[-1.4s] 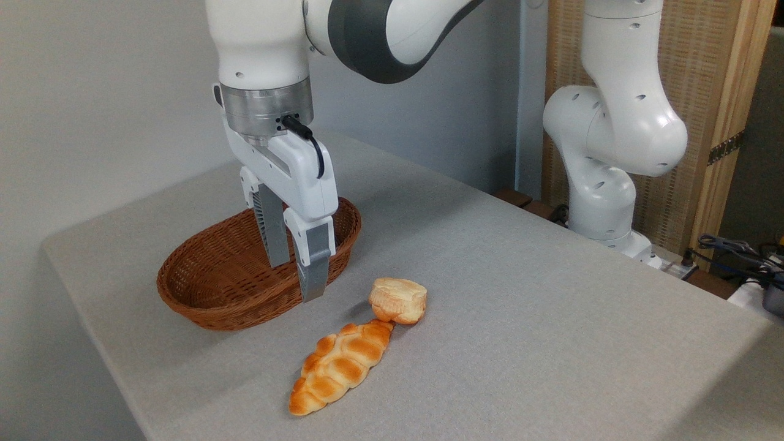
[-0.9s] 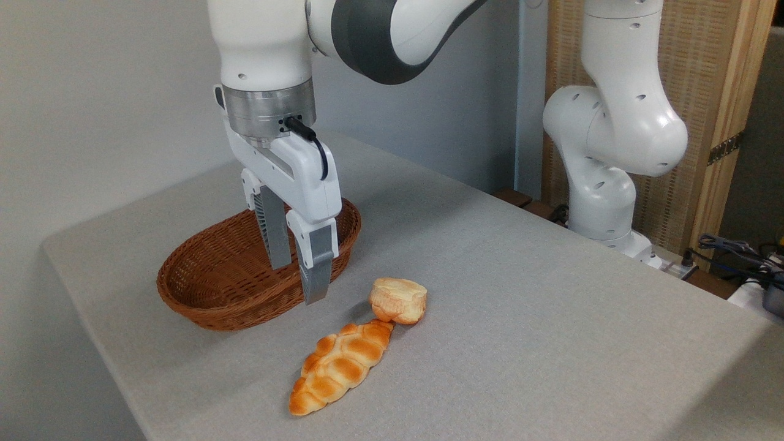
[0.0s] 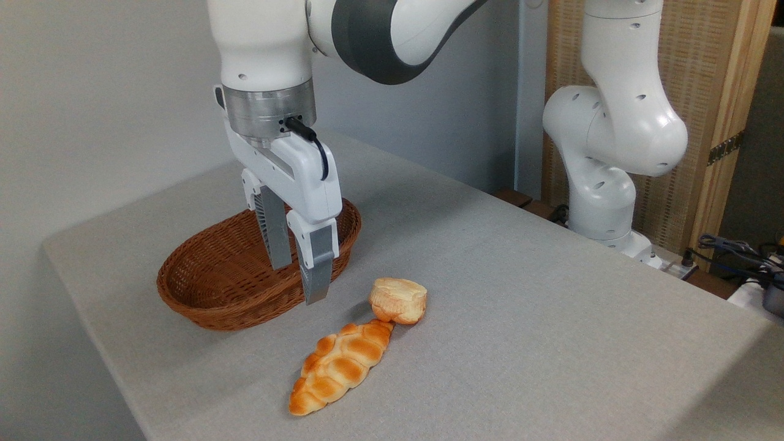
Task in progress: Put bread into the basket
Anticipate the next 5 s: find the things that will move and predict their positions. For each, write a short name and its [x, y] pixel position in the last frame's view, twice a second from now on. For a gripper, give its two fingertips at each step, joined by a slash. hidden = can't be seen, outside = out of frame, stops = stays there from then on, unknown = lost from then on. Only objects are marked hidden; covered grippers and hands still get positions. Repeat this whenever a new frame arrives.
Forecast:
small round bread roll: [398, 301] [398, 301] [398, 301] [398, 301] [400, 300] [401, 301] [399, 301] [354, 274] [279, 227] [271, 243] [270, 252]
white robot gripper with grey fingers: [316, 299]/[282, 266] [344, 301]/[310, 268] [373, 302]/[338, 271] [399, 305]/[364, 274] [412, 308]/[378, 280] [414, 310]/[381, 283] [408, 303]/[387, 288] [364, 274]/[343, 258] [288, 234]/[271, 218] [279, 252]/[263, 234] [284, 274]/[260, 243]

